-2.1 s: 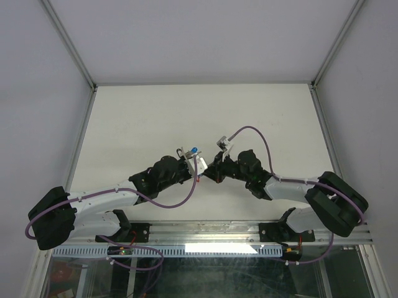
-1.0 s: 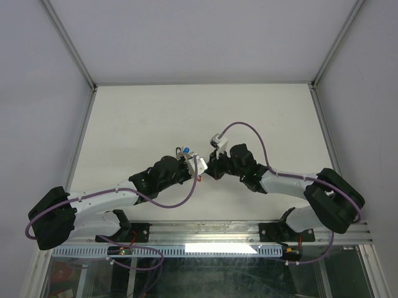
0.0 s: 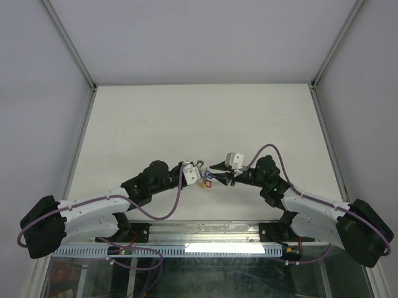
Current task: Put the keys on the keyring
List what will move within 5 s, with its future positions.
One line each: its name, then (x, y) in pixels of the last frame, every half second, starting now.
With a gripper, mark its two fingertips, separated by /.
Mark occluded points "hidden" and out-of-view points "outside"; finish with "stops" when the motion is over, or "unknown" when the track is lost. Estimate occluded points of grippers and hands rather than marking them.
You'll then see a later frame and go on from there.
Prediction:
large metal keyring with yellow sleeve and tagged keys: (200, 176) (201, 182) (201, 184) (201, 184) (204, 184) (207, 183) (210, 183) (211, 181) (211, 174) (216, 168) (218, 167)
key with blue tag: (208, 175) (210, 185) (210, 189) (211, 188) hidden hidden hidden hidden (223, 163) (225, 160) (226, 158)
robot's left gripper: (200, 170)/(200, 171) (201, 182)/(201, 183) (202, 183)/(202, 183) (202, 183)/(202, 184) (202, 183)/(202, 184) (199, 170)/(201, 176) (202, 162)/(205, 166) (208, 163)/(210, 167) (208, 155)/(210, 158) (210, 154)/(213, 157) (216, 158)/(218, 160)
robot's right gripper: (207, 174)/(209, 168) (205, 182)/(205, 177) (204, 185)/(204, 180) (202, 186)/(202, 181) (202, 184)/(202, 184) (209, 177)/(209, 177) (215, 171)/(215, 171) (216, 169)/(216, 169) (215, 159)/(215, 159) (220, 151)/(220, 151) (220, 148)/(220, 148)

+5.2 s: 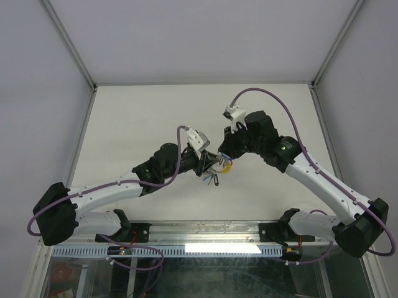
large metal keyring with yellow sleeve and tagged keys: (218, 167) (224, 171) (228, 170) stops
key with blue tag: (226, 158) (225, 155) (232, 155) (242, 154) (252, 148) (262, 137) (265, 140) (263, 152) (261, 160) stops
robot's left gripper: (217, 157)/(219, 159) (218, 155)/(220, 157) (210, 152)/(212, 154) (189, 139)/(196, 142) (185, 126)/(192, 128) (184, 122)/(191, 125) (182, 123)/(189, 127) (181, 126)/(188, 129) (181, 126)/(188, 129) (206, 146)/(213, 154) (227, 171)/(232, 181)
robot's right gripper: (220, 148)/(220, 148) (219, 147)/(219, 146) (228, 143)/(228, 143) (239, 146)/(239, 146) (251, 142)/(251, 142) (264, 127)/(264, 127) (266, 130)/(266, 130) (263, 147)/(264, 147) (261, 154)/(264, 155) (262, 148)/(272, 151) (261, 147)/(271, 151)

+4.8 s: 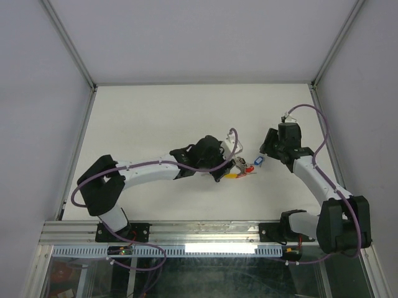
large metal keyring with yellow sleeve and tagged keys: (228, 167) (228, 167) (228, 167) (224, 169) (213, 174) (205, 177) stops
robot's left gripper: (223, 162)/(229, 172) (233, 169)/(236, 179) (233, 172)/(235, 182) (232, 177)/(233, 179) (213, 184)/(213, 186) (209, 183)/(211, 189) (201, 146)/(206, 152) (185, 131)/(192, 136) (180, 133)/(188, 138) stops
robot's right gripper: (262, 148)/(272, 151) (260, 148)/(269, 151) (258, 148)/(268, 151) (257, 147)/(267, 150) (255, 148)/(264, 151) (249, 152)/(257, 154) (244, 154)/(251, 156) (219, 158)/(225, 159) (218, 165)/(223, 165) (217, 170)/(221, 170) (217, 168)/(217, 168)

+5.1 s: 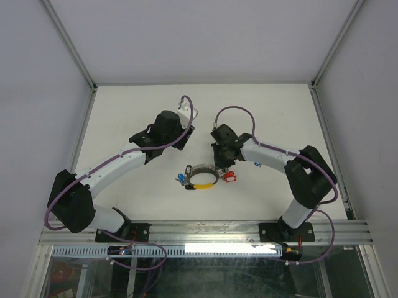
large metal keyring with yellow sleeve and tagged keys: (203, 177) (203, 171) (211, 164) (217, 169) (214, 177) (213, 179) (213, 180) (212, 182) (213, 184) stops
robot's left gripper: (179, 133)/(187, 139) (180, 131)/(188, 137) (174, 124)/(188, 136) (190, 135)/(202, 152) (195, 152)/(205, 169) (198, 162)/(204, 176) (208, 170)/(210, 179) (213, 175)/(213, 180) (213, 178)/(214, 179) (210, 179)/(210, 179) (210, 177)/(210, 178)
robot's right gripper: (217, 168)/(217, 168) (212, 158)/(212, 158) (215, 147)/(215, 147) (217, 159)/(217, 159) (214, 171)/(214, 171) (213, 171)/(213, 171) (212, 174)/(212, 174) (213, 177)/(213, 177) (213, 179)/(213, 179) (217, 182)/(217, 176) (214, 180)/(214, 175)

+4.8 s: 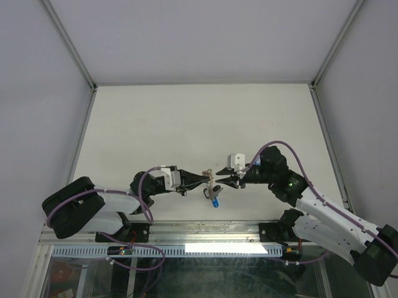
large metal keyring with yellow sleeve and tagged keys: (210, 185) (210, 185) (211, 185) (219, 184) (224, 186) (221, 186) (221, 186) (220, 186) (218, 185) (219, 186) (216, 188)
robot's left gripper: (210, 178)/(210, 178) (210, 177)/(210, 178) (209, 174)/(210, 178) (210, 167)/(211, 174) (211, 168)/(213, 176) (219, 171)/(220, 177) (221, 170)/(222, 175) (220, 171)/(220, 175) (218, 172)/(219, 177) (218, 172)/(219, 176) (217, 176)/(217, 176)
robot's right gripper: (215, 181)/(215, 175) (211, 181)/(211, 178) (213, 179)/(213, 179) (223, 175)/(223, 175) (230, 172)/(230, 172) (225, 172)/(225, 172) (225, 173)/(225, 173) (223, 174)/(223, 174) (221, 173)/(221, 173) (219, 174)/(219, 174) (218, 177)/(218, 175)

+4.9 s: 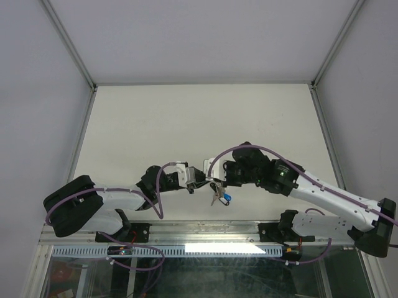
large metal keyring with yellow sleeve and tagged keys: (217, 188) (212, 189) (214, 192) (213, 194) (211, 196) (211, 196) (211, 196) (211, 197) (212, 197) (212, 195) (216, 199)
robot's left gripper: (217, 176)/(217, 176) (212, 181)/(212, 182) (213, 187)/(213, 188) (212, 187)/(212, 188) (211, 189)/(211, 190) (211, 189)/(211, 190) (211, 189)/(211, 190) (211, 189)/(211, 190) (212, 189)/(211, 190) (211, 188)/(211, 189) (207, 179)/(208, 186)
robot's right gripper: (218, 177)/(218, 175) (217, 180)/(218, 173) (215, 187)/(215, 182) (214, 190)/(214, 187) (213, 192)/(213, 188) (212, 194)/(211, 190) (212, 192)/(212, 188) (213, 191)/(213, 188) (212, 192)/(212, 189) (211, 189)/(211, 189) (218, 182)/(218, 182)

